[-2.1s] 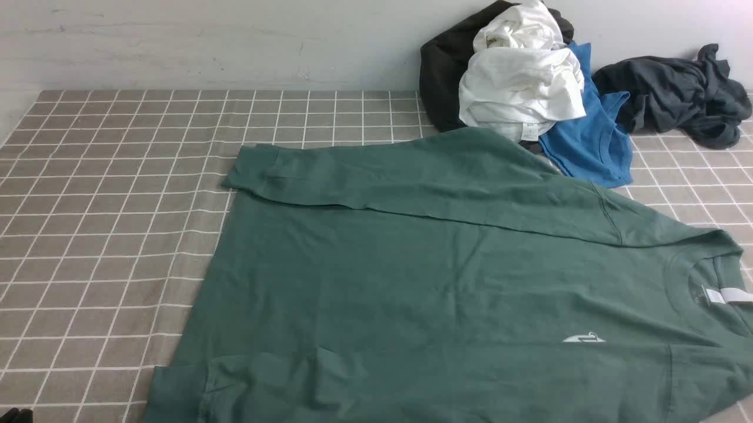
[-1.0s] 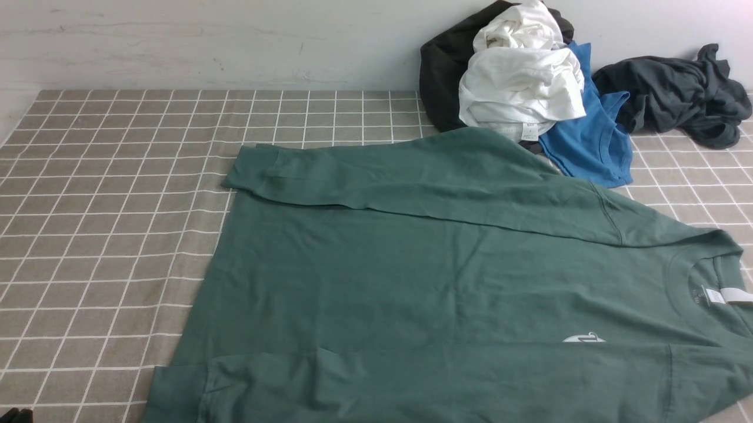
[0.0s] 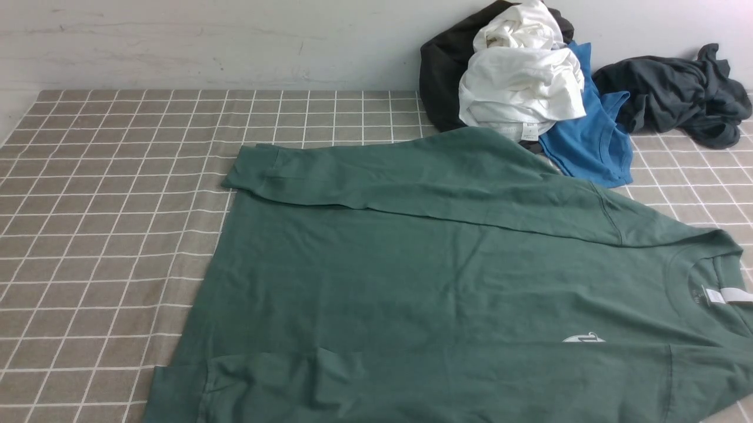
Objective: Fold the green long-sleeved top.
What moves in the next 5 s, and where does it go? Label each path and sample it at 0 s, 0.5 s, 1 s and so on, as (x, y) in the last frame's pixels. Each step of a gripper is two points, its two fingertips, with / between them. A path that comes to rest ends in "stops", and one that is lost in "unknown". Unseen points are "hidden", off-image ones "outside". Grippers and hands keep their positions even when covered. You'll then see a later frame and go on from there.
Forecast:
robot's left gripper: outside (49, 292)/(49, 292) (138, 373)/(170, 379) (162, 371)/(165, 372) (182, 214)/(182, 214) (223, 212)/(226, 212) (216, 162)/(242, 166) (233, 178)/(234, 178) (197, 105)/(198, 105) (172, 253)/(175, 254) (158, 219)/(195, 234)
robot's right gripper: outside outside (710, 331)/(711, 331) (678, 337)/(678, 337) (679, 333)/(679, 333) (679, 331)/(680, 331) (679, 321)/(680, 321) (679, 319)/(679, 319) (679, 319)/(679, 319) (677, 323)/(677, 322) (670, 333)/(670, 333)

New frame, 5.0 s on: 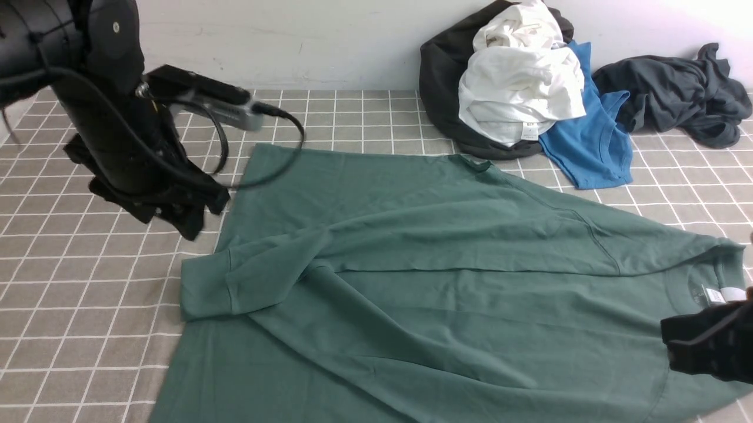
green long-sleeved top: (441, 303) (441, 303) (441, 303) (441, 303) (432, 307) (421, 298) (439, 243) (444, 236) stops
robot's left gripper: (158, 219)/(195, 234) (190, 421)/outside outside (158, 389)/(159, 391) (111, 379)/(114, 381) (105, 387)/(108, 389) (162, 176)/(165, 177) (215, 159)/(228, 164) (214, 84)/(238, 92) outside outside
robot's right gripper: (670, 333)/(670, 333) (636, 350)/(637, 349) (633, 355)/(633, 354) (636, 385)/(636, 384) outside/(663, 412) (654, 406)/(655, 402) (637, 203)/(639, 201) (596, 195)/(606, 187) (547, 179)/(559, 174) (477, 185)/(478, 185) (549, 169)/(561, 165)

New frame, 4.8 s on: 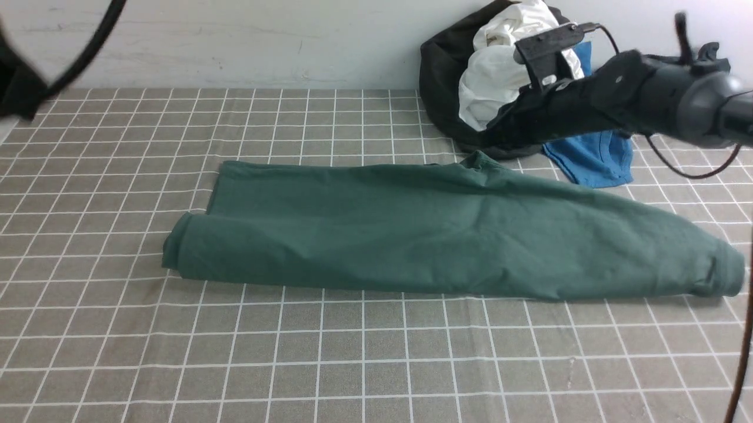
green long-sleeved top: (444, 234) (444, 234) (442, 234) (495, 233) (444, 229) (411, 236) stops
robot's left gripper: (14, 95)/(14, 95) outside (25, 352)/(25, 352) (36, 349)/(36, 349) (45, 346)/(45, 346) (48, 361)/(49, 361) outside outside stops
robot's right gripper: (491, 136)/(496, 134) (668, 249)/(708, 244) (680, 276)/(720, 284) outside (477, 104)/(478, 104) (296, 168)/(321, 162) (314, 236)/(324, 232) (266, 164)/(266, 164) (493, 150)/(493, 150) (575, 365)/(576, 365) (669, 292)/(670, 292)

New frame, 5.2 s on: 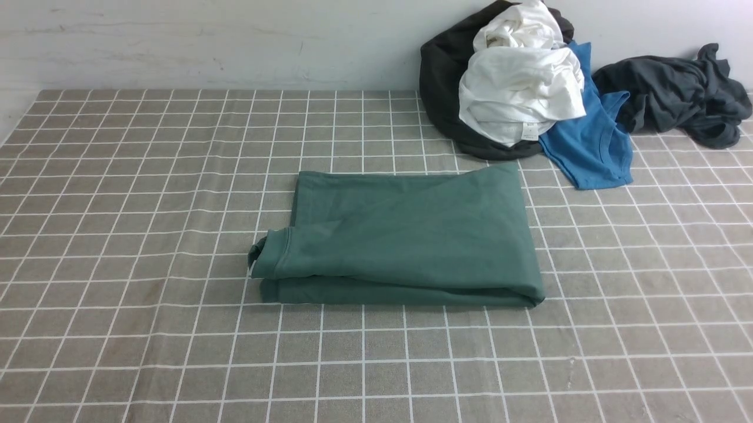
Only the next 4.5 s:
robot's left gripper: outside outside outside outside outside outside (7, 404)/(7, 404) outside stops

